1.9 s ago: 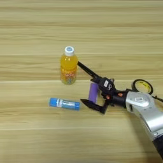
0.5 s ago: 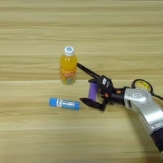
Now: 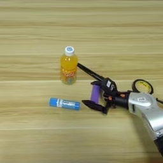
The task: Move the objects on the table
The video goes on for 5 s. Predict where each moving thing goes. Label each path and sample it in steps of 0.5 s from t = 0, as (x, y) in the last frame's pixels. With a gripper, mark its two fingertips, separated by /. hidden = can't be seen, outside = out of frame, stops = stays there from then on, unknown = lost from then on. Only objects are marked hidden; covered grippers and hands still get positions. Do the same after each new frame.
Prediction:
purple eraser: (96, 94) (102, 91) (115, 77) (123, 69) stops
black robot gripper: (82, 101)/(91, 83) (88, 97)/(99, 80) (100, 80)/(114, 69) (108, 69)/(125, 62) (111, 67)/(128, 61) (111, 67)/(128, 60) (111, 63)/(129, 57) (111, 58)/(131, 52) (115, 55)/(135, 49) (119, 67)/(136, 57) (122, 76)/(136, 63)

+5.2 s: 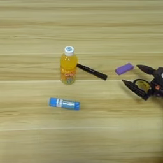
black tape roll: (142, 88) (142, 88) (142, 88) (142, 88) (131, 85) (106, 85) (98, 89) (94, 94) (91, 96) stops
black robot gripper: (123, 80)/(136, 65) (127, 88)/(141, 74) (129, 90)/(143, 77) (130, 89)/(141, 78) (119, 87)/(129, 74) (95, 91)/(104, 74) (87, 96)/(95, 77) (83, 101)/(90, 82) (81, 105)/(87, 83) (81, 104)/(88, 80) (83, 100)/(89, 76)

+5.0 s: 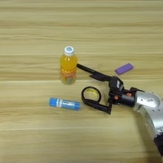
orange juice bottle: (69, 66) (69, 66) (69, 66) (69, 66) (69, 66) (69, 66) (68, 66) (71, 59) (81, 53) (92, 50) (104, 47)
black robot gripper: (83, 100)/(89, 76) (84, 90)/(93, 68) (82, 82)/(93, 61) (77, 76)/(89, 57) (68, 71)/(81, 52) (58, 72)/(71, 53) (56, 68)/(68, 54) (60, 60)/(73, 49) (70, 52)/(84, 43) (82, 48)/(98, 41) (95, 44)/(111, 38)

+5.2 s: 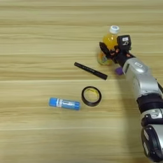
orange juice bottle: (109, 46) (108, 47) (107, 48) (107, 49) stops
black robot gripper: (100, 42)/(116, 37) (99, 43)/(115, 38) (98, 44)/(115, 38) (95, 42)/(117, 35) (97, 35)/(120, 28) (99, 29)/(122, 21) (91, 33)/(113, 20) (75, 62)/(90, 39) (67, 94)/(74, 66) (66, 108)/(69, 79) (65, 114)/(67, 87)

